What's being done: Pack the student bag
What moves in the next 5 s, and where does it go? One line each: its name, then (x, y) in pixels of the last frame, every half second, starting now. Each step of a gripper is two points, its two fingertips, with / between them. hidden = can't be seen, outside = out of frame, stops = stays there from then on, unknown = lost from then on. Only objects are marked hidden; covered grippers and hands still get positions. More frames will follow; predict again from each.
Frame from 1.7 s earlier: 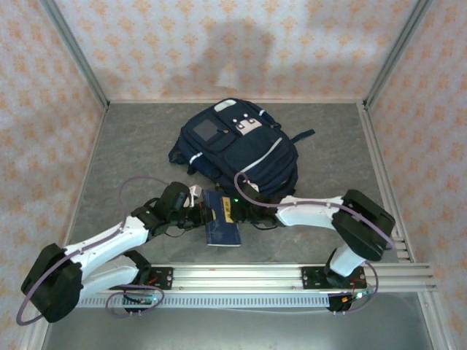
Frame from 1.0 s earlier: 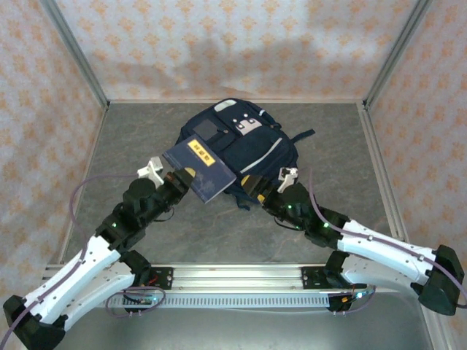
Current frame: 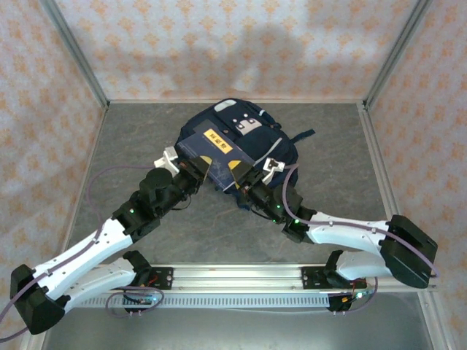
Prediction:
navy blue backpack: (238, 150) (238, 150) (238, 150) (238, 150) (237, 150) (238, 150) (239, 151) (239, 152) (239, 152) (236, 152) (227, 155)
blue book with yellow label: (216, 155) (259, 165) (302, 174) (328, 180) (330, 181) (315, 177) (288, 170) (267, 161) hidden hidden hidden
red box: hidden hidden hidden hidden (266, 179) (263, 179) (258, 177) (255, 176) (256, 178) (250, 175) (248, 175)
robot's left gripper: (209, 160)/(209, 160) (217, 159)/(227, 151) (243, 147)/(262, 155) (259, 152)/(276, 163) (270, 158)/(270, 158) (261, 134)/(261, 134) (251, 123)/(251, 123) stops
robot's right gripper: (231, 163)/(232, 169) (261, 165)/(262, 166) (321, 181)/(323, 182) (337, 190)/(339, 191) (337, 191)/(339, 192) (323, 185)/(325, 186) (288, 185)/(289, 185) (279, 168)/(280, 169) (263, 158)/(264, 159) (234, 135)/(236, 138) (239, 138)/(246, 148)

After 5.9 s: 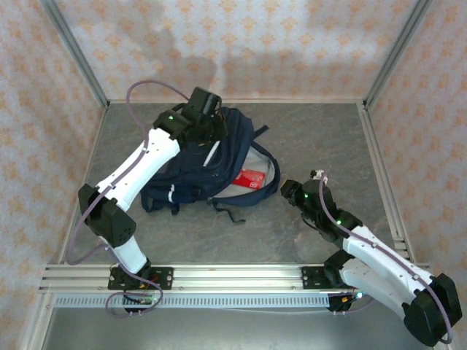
navy blue backpack: (208, 161) (220, 171) stops
robot's left gripper: (222, 131)/(222, 131) (257, 156)/(260, 155) (225, 152)/(237, 146) (203, 165)/(215, 158) (202, 162)/(214, 155) (201, 161)/(212, 154) (202, 161)/(213, 154) stops
robot's right gripper: (286, 183)/(294, 189) (271, 197)/(277, 198) (244, 215)/(259, 213) (228, 216)/(244, 216) (231, 217)/(244, 218) (246, 215)/(255, 215) (247, 222)/(259, 218) (241, 229)/(250, 221) (236, 229)/(245, 221) (235, 224)/(242, 217) (236, 218)/(240, 216)

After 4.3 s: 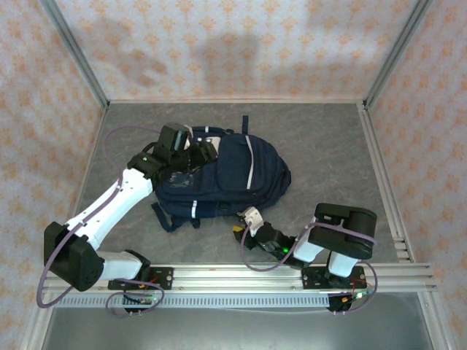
navy blue backpack: (221, 173) (221, 173) (221, 173) (221, 172) (221, 172) (221, 172) (221, 168) (234, 161) stops
robot's left gripper: (205, 160)/(214, 153) (205, 160)/(215, 153) (206, 160)/(215, 154) (202, 182)/(212, 174) (190, 220)/(200, 210) (187, 216)/(196, 206) (183, 209)/(193, 199) (188, 186)/(198, 178) (197, 199)/(209, 189) (211, 204)/(218, 198) (209, 196)/(212, 193)
robot's right gripper: (235, 226)/(243, 219) (235, 220)/(241, 215) (238, 216)/(238, 216) (239, 212)/(239, 212) (242, 213)/(242, 213) (254, 213)/(254, 213) (269, 205)/(269, 205) (254, 215)/(254, 215) (233, 218)/(233, 218) (233, 218)/(233, 218) (251, 218)/(251, 218)

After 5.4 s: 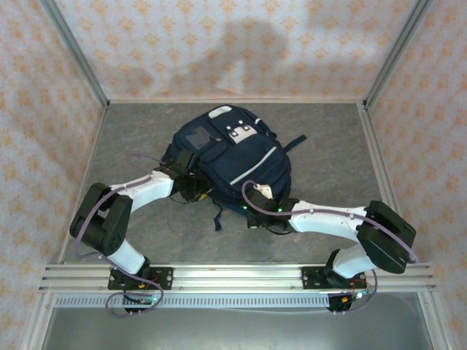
navy blue backpack: (233, 160) (229, 160) (226, 160) (224, 160) (224, 161) (220, 160) (217, 159) (216, 159) (214, 159) (210, 157) (210, 156)
robot's left gripper: (205, 193)/(209, 189) (183, 183)/(194, 173) (187, 207)/(197, 197) (199, 201)/(201, 199) (196, 200)/(198, 198) (182, 190)/(191, 182) (188, 210)/(198, 199) (194, 208)/(198, 204) (190, 205)/(194, 202) (174, 201)/(185, 192) (180, 206)/(188, 198)
robot's right gripper: (256, 215)/(256, 215) (229, 223)/(229, 223) (216, 225)/(216, 225) (220, 222)/(220, 222) (246, 219)/(246, 219) (236, 225)/(236, 225) (213, 223)/(213, 223) (221, 222)/(221, 222) (240, 213)/(240, 213) (217, 217)/(217, 217) (204, 216)/(204, 216)

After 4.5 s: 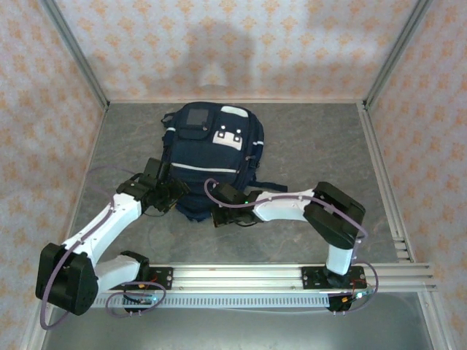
navy blue backpack: (210, 157) (210, 156) (209, 155) (209, 155) (209, 155) (208, 154) (207, 153) (209, 155) (224, 166) (230, 169) (231, 170)
robot's left gripper: (174, 201)/(185, 192) (180, 206)/(188, 198) (180, 205)/(188, 198) (177, 202)/(188, 192) (187, 206)/(198, 196) (189, 200)/(189, 200) (179, 196)/(179, 196) (183, 198)/(183, 198) (237, 212)/(237, 212) (239, 218)/(243, 217) (205, 177)/(232, 181)
robot's right gripper: (217, 217)/(217, 217) (204, 216)/(204, 216) (230, 209)/(230, 209) (230, 209)/(230, 209) (221, 208)/(221, 208) (221, 207)/(221, 207) (239, 193)/(239, 193) (247, 195)/(259, 196) (293, 175)/(307, 178) (298, 182)/(315, 186) (297, 178)/(325, 181)

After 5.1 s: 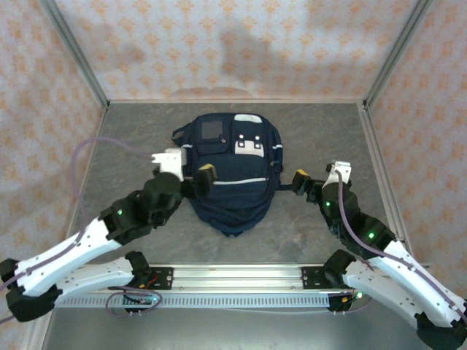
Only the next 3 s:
robot's left gripper: (180, 165)/(210, 167) (134, 172)/(163, 170) (132, 171)/(159, 168) (141, 161)/(167, 159) (144, 166)/(169, 165) (141, 161)/(167, 160) (142, 161)/(168, 160)
robot's right gripper: (301, 172)/(330, 175) (298, 163)/(330, 161) (340, 147)/(367, 158) (335, 163)/(360, 175) (324, 176)/(347, 185) (316, 155)/(340, 161) (313, 157)/(337, 162)

